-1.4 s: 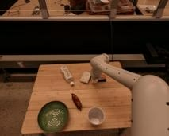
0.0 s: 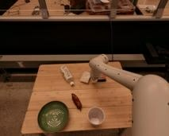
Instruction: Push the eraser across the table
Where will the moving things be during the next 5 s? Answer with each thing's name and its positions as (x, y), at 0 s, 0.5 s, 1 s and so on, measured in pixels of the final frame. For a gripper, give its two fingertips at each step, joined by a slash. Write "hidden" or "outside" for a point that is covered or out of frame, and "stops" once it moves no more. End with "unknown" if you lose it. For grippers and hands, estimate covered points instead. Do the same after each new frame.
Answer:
robot's right gripper: (91, 82)/(91, 78) (92, 81)/(91, 78) (92, 80)/(91, 77) (94, 79)/(93, 76) stops

